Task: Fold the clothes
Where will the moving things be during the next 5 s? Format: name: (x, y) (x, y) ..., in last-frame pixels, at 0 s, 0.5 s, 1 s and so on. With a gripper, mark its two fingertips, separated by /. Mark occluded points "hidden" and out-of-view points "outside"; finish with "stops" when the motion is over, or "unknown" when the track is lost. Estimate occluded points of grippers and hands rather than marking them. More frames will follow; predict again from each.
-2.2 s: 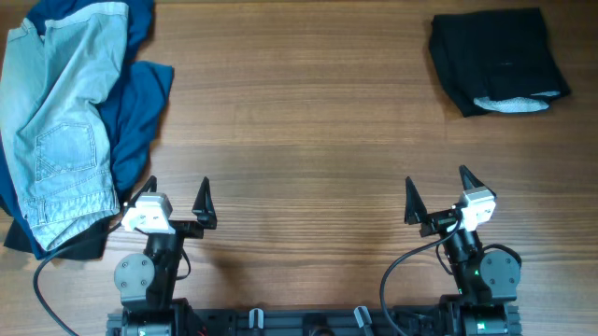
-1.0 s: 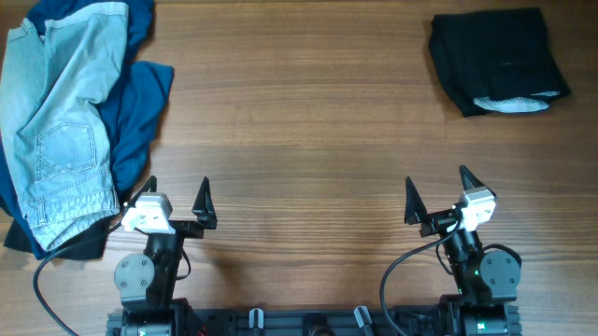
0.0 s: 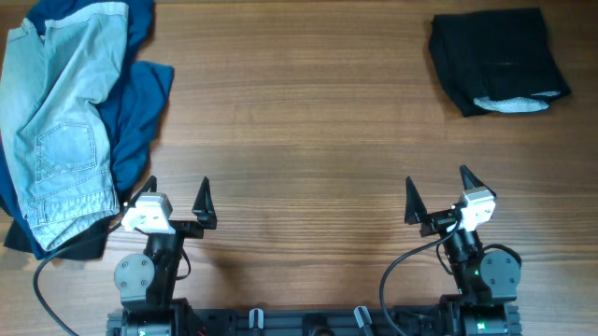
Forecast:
light blue denim shorts: (62, 123) (62, 123) (62, 123) (62, 123) (62, 123) (62, 123) (62, 123) (62, 123) (62, 123) (64, 121) (145, 106)
robot's left gripper: (154, 178)/(202, 179) (154, 178)/(202, 179) (156, 178)/(201, 177) (148, 151)/(193, 142) (144, 101)/(189, 89) (12, 147)/(49, 111) (4, 177)/(44, 150) (13, 173)/(39, 157) (21, 175)/(43, 161) (32, 155)/(32, 155) (187, 76)/(187, 76)
robot's right gripper: (409, 180)/(460, 170) (416, 176)/(470, 166) (419, 167)/(475, 154) (398, 103)/(448, 83) (388, 75)/(432, 63) (384, 80)/(422, 69) (385, 82)/(420, 73) (387, 82)/(418, 73) (388, 82)/(417, 73) (388, 81)/(417, 74) (410, 77)/(435, 76)

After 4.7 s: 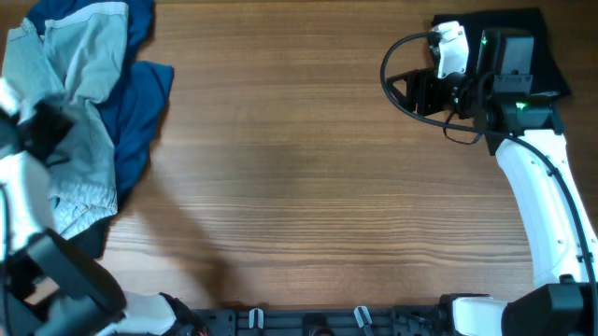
light blue denim shorts: (65, 119) (198, 98) (284, 110) (299, 114) (310, 118) (313, 119) stops
robot's left gripper: (58, 117)/(58, 117) (282, 68)/(282, 68) (355, 96)/(378, 105) (298, 53)/(338, 62) (195, 78)/(235, 65) (187, 80)/(227, 65) (174, 88)/(214, 72) (170, 91)/(210, 74) stops
robot's right gripper: (389, 81)/(417, 74) (447, 85)/(470, 90) (475, 93)/(496, 103) (466, 93)/(489, 101) (379, 104)/(406, 102) (393, 122)/(415, 129) (341, 65)/(369, 60) (332, 91)/(353, 78) (330, 81)/(350, 69) (341, 76)/(344, 75) (372, 56)/(372, 56)

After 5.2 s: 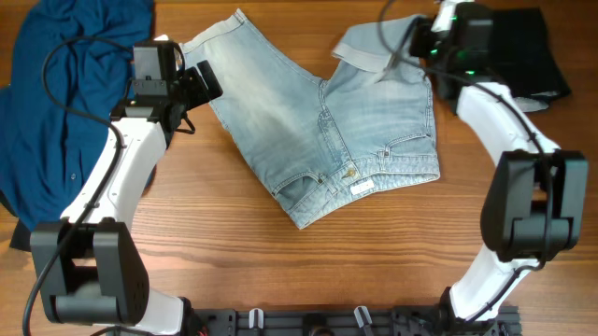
light blue denim shorts: (319, 115) (319, 115) (319, 115) (319, 115) (345, 125) (372, 141) (374, 145) (362, 150) (344, 158) (339, 159) (336, 159)
robot's left gripper: (170, 92)/(211, 75) (172, 95)/(213, 81) (160, 100)/(201, 85) (154, 105)/(195, 90) (154, 108)/(196, 93) (172, 116)/(210, 102) (214, 128)/(243, 118) (229, 135)/(229, 135) (194, 176)/(194, 176) (189, 205)/(189, 205) (169, 178)/(188, 171)
robot's right gripper: (422, 17)/(427, 18) (390, 50)/(425, 59) (374, 132)/(412, 146) (344, 159)/(370, 164) (389, 156)/(414, 173) (431, 129)/(457, 150) (439, 102)/(467, 121) (441, 102)/(468, 120) (443, 97)/(469, 114) (405, 112)/(430, 126) (406, 142)/(434, 154)

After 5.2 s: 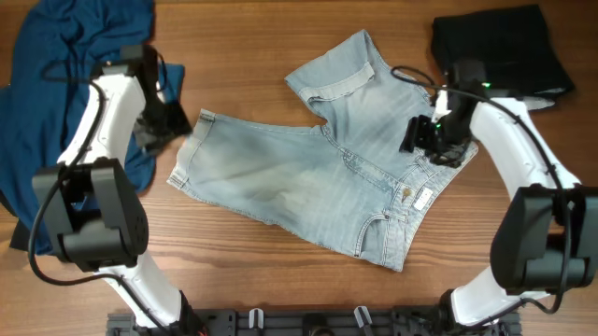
light blue denim shorts: (335, 160) (335, 159) (331, 139) (329, 126) (329, 126) (329, 126) (329, 126) (329, 126) (326, 127) (304, 131) (304, 131)
robot's left gripper: (163, 145)/(187, 135) (172, 106)/(207, 94) (176, 95)/(211, 85) (202, 72)/(238, 70) (257, 72)/(287, 94) (262, 65)/(289, 91) (267, 63)/(286, 88) (278, 72)/(280, 74) (235, 69)/(236, 70) (196, 88)/(196, 87) (200, 91)/(210, 82)
robot's right gripper: (401, 149)/(429, 159) (394, 165)/(423, 176) (390, 93)/(417, 101) (375, 96)/(413, 103) (395, 71)/(436, 80) (395, 68)/(436, 77) stops

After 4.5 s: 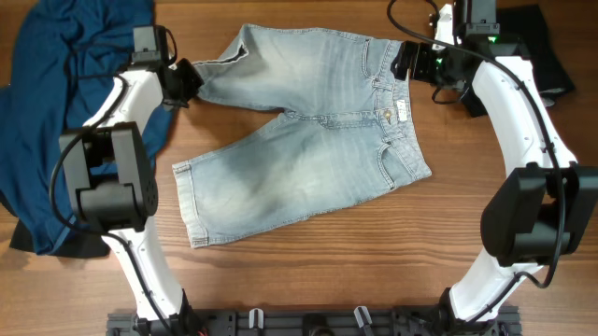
robot's left gripper: (196, 88)/(196, 87) (200, 91)/(210, 82) (185, 73)/(223, 75) (226, 42)/(258, 72) (223, 50)/(251, 81) (221, 63)/(228, 70) (188, 78)/(196, 77) (172, 75)/(205, 61) (211, 38)/(251, 45) (206, 78)/(250, 74) (170, 177)/(212, 144)
robot's right gripper: (394, 64)/(435, 73) (393, 65)/(434, 73) (393, 65)/(434, 74) (392, 66)/(433, 74) (392, 67)/(432, 76) (392, 67)/(433, 76) (392, 67)/(433, 75) (391, 60)/(431, 67) (390, 59)/(430, 66) (385, 101)/(418, 109) (424, 118)/(473, 141)

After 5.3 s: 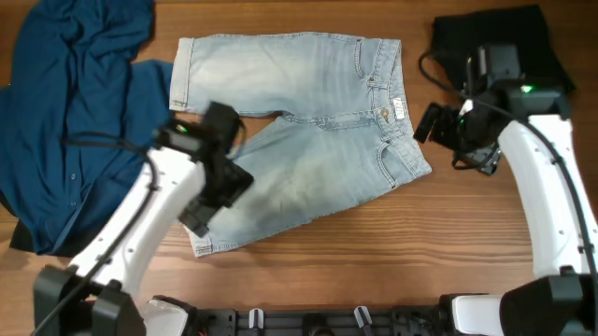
light blue denim shorts: (293, 131) (293, 131) (293, 131) (293, 131) (292, 132) (292, 133) (292, 132) (304, 129) (322, 130) (328, 128) (336, 117)
robot's left gripper: (206, 226)/(238, 193) (221, 261)/(247, 231) (214, 263)/(235, 231) (210, 249)/(224, 227) (218, 237)/(218, 237) (217, 237)/(218, 237) (217, 236)/(217, 236) (212, 194)/(212, 194) (196, 167)/(196, 166) (206, 118)/(206, 117) (224, 100)/(225, 99)
robot's right gripper: (418, 137)/(462, 160) (400, 155)/(439, 177) (398, 153)/(436, 173) (397, 151)/(436, 171) (399, 158)/(434, 176) (399, 168)/(419, 180) (405, 172)/(406, 173) (421, 185)/(422, 185) (434, 196)/(435, 196) (439, 169)/(440, 170) (428, 152)/(429, 153)

